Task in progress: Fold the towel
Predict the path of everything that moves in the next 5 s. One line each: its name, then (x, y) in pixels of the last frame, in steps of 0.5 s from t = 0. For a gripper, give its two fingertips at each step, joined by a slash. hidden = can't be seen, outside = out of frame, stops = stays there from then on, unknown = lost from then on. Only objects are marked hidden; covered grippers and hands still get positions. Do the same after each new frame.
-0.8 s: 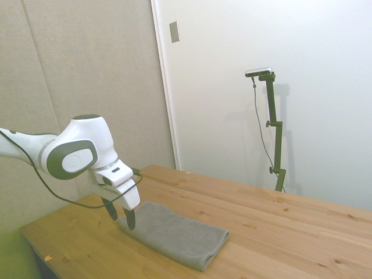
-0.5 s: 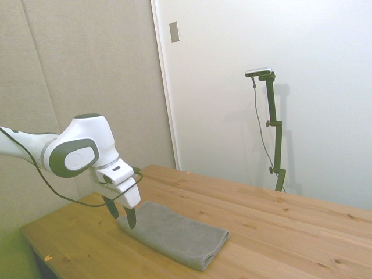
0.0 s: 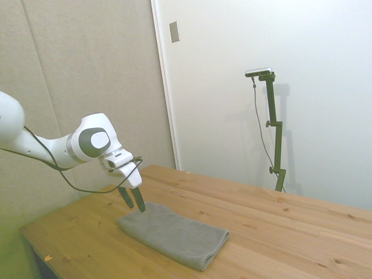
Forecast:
gray towel: (174, 234) (174, 234) (174, 234) (174, 234) (174, 234) (174, 234) (174, 232) (175, 229) (178, 228) (184, 233) (189, 238)
gripper: (142, 209)/(132, 206) (127, 206)/(119, 208) (134, 209)/(126, 212) (140, 212)/(133, 216) (144, 214)/(137, 217) (142, 211)/(137, 212) (141, 209)/(141, 209) (153, 198)/(153, 198) (166, 192)/(166, 192) (179, 205)/(179, 205) (194, 224)/(194, 224)

